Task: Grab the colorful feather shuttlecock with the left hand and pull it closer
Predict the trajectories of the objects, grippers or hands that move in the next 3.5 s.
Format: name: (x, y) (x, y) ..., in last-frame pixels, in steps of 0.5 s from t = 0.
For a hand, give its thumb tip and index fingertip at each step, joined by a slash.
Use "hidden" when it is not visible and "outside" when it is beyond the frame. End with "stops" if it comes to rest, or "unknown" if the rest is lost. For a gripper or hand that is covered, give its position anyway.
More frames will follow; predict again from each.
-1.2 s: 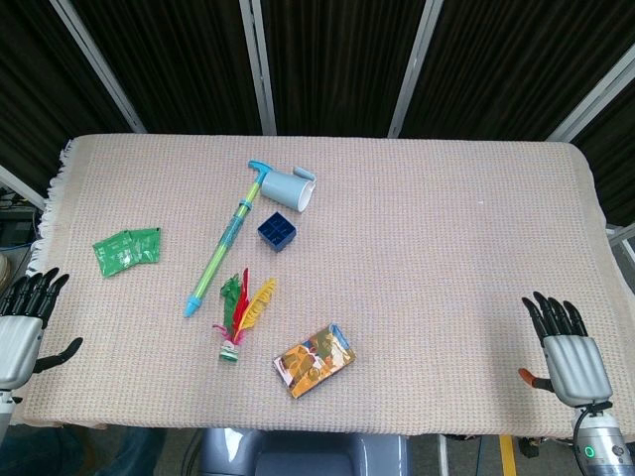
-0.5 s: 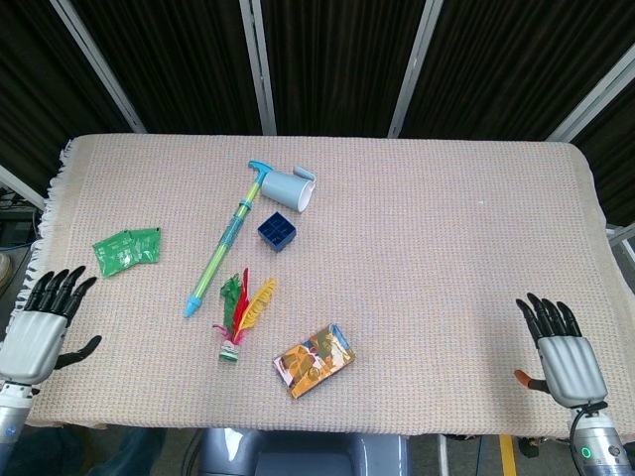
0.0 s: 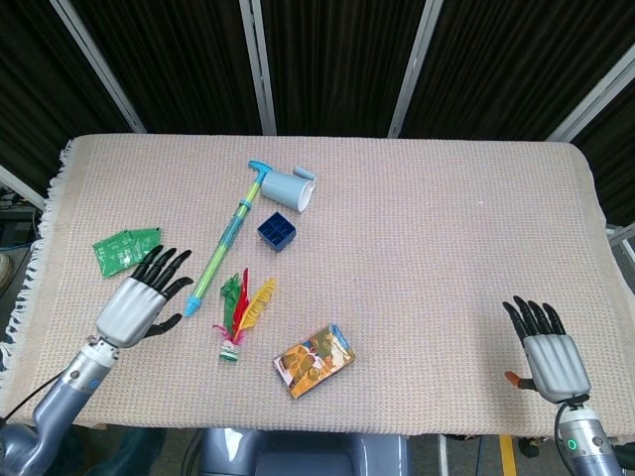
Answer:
colorful feather shuttlecock: (241, 313) (241, 313) (241, 313) (241, 313) (244, 322) (245, 339) (245, 357) (236, 379)
left robot hand: (180, 316)/(192, 281) (227, 308)/(245, 275) (237, 304)/(256, 272) (234, 302)/(254, 268) (239, 302)/(252, 283) (245, 319)/(256, 304) (252, 339)/(260, 326) (242, 376)/(278, 340)
right robot hand: (506, 373)/(504, 302) (516, 364)/(516, 294) (520, 359)/(522, 290) (521, 358)/(523, 290) (523, 357)/(525, 289) stops

